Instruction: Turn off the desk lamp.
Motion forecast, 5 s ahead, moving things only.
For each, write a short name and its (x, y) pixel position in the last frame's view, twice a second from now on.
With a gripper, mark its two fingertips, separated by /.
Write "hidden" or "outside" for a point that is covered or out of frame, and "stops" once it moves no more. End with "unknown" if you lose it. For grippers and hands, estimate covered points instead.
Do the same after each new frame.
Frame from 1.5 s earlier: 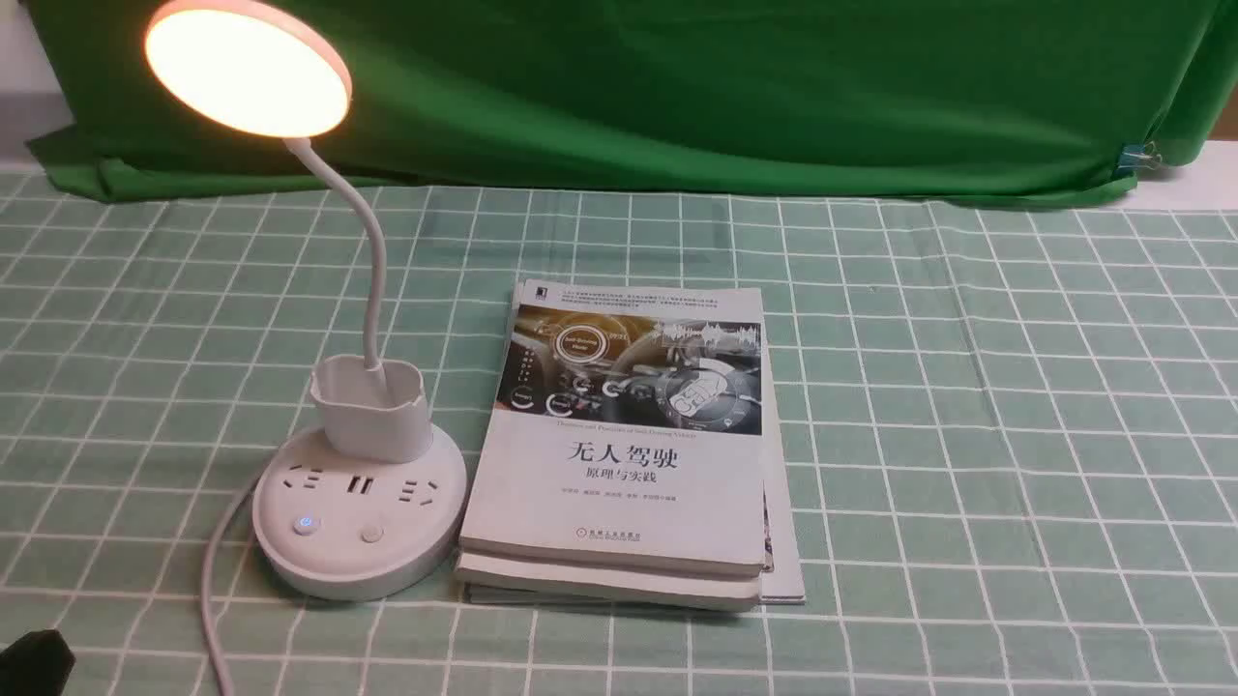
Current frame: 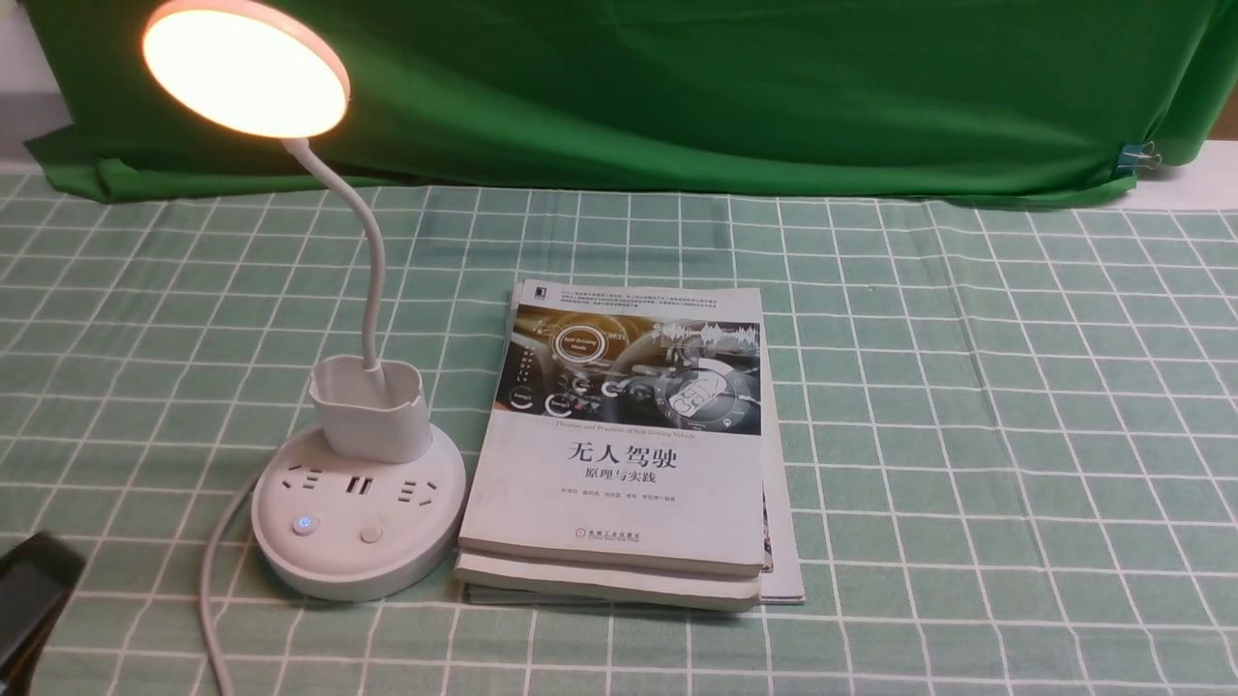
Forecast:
robot's left gripper: (32, 561)/(33, 561) (179, 592)/(179, 592) (356, 533)/(356, 533) (379, 555)/(379, 555) (375, 504)/(375, 504) (386, 542)/(386, 543) (369, 512)/(369, 512) (380, 532)/(380, 532) (377, 550)/(377, 550) (328, 475)/(328, 475) (163, 535)/(163, 535)

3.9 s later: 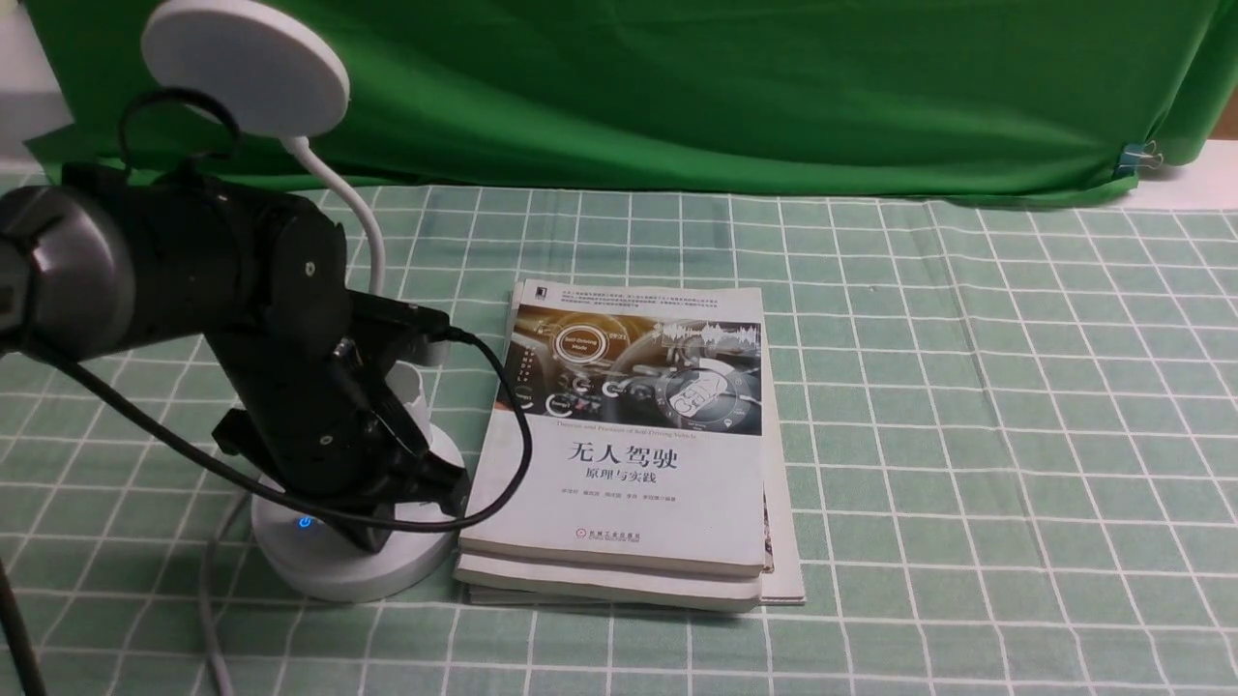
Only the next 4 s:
robot's left gripper: (381, 548)/(381, 548) (349, 489)/(350, 489) (189, 513)/(190, 513) (133, 578)/(133, 579) (140, 593)/(140, 593) (22, 649)/(22, 649) (11, 661)/(12, 661) stops

